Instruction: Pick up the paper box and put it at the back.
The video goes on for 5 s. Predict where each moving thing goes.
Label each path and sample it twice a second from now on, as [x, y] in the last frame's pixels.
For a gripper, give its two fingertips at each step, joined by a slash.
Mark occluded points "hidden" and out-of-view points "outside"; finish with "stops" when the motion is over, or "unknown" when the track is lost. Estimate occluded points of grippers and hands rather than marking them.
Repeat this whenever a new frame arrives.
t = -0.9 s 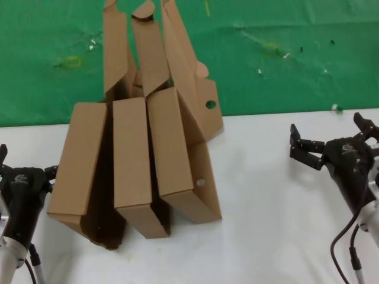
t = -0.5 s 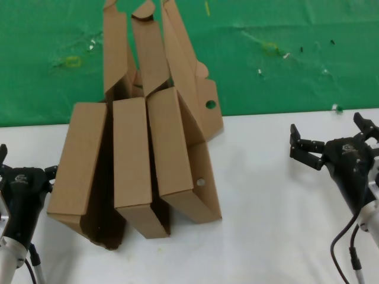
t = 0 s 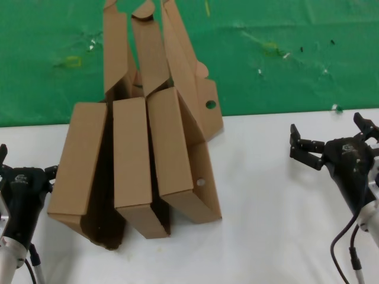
brown cardboard box: [185, 125] [185, 125] [185, 125] [185, 125] [185, 125] [185, 125] [192, 122] [210, 115] [250, 92] [313, 44] [308, 41]
robot's left gripper: [8, 149]/[75, 147] [8, 149]/[75, 147] [8, 149]/[75, 147] [16, 145]/[70, 144] [28, 141]/[60, 141] [37, 140]/[52, 139] [43, 139]/[47, 139] stops
robot's right gripper: [299, 127]/[361, 116] [299, 127]/[361, 116] [311, 116]/[378, 89] [263, 182]/[307, 124] [206, 238]/[229, 169] [193, 227]/[209, 175] [192, 222]/[201, 190] [195, 206]/[198, 196] [240, 168]/[242, 163] [300, 110]/[302, 106] [297, 100]/[298, 96]

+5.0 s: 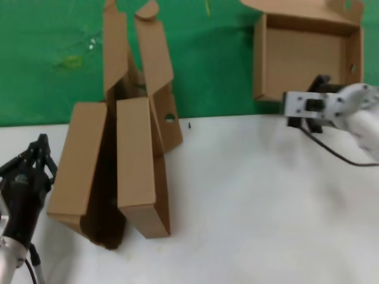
brown cardboard box: [308, 41] [280, 39] [271, 54] [264, 59] stops
robot's left gripper: [43, 139]/[47, 139] [43, 139]/[47, 139] [43, 139]/[47, 139] [43, 139]/[47, 139] [43, 139]/[47, 139] [43, 139]/[47, 139] [43, 139]/[47, 139] [41, 139]/[49, 139] [33, 140]/[56, 140] [19, 144]/[67, 143] [10, 148]/[73, 146]
robot's right gripper: [297, 100]/[298, 96] [276, 95]/[276, 91] [267, 111]/[267, 107] [265, 108]/[265, 103] [276, 106]/[275, 93] [286, 79]/[296, 37] [305, 40]/outside [290, 42]/outside [255, 58]/outside [245, 67]/[302, 13] [258, 79]/[320, 42]

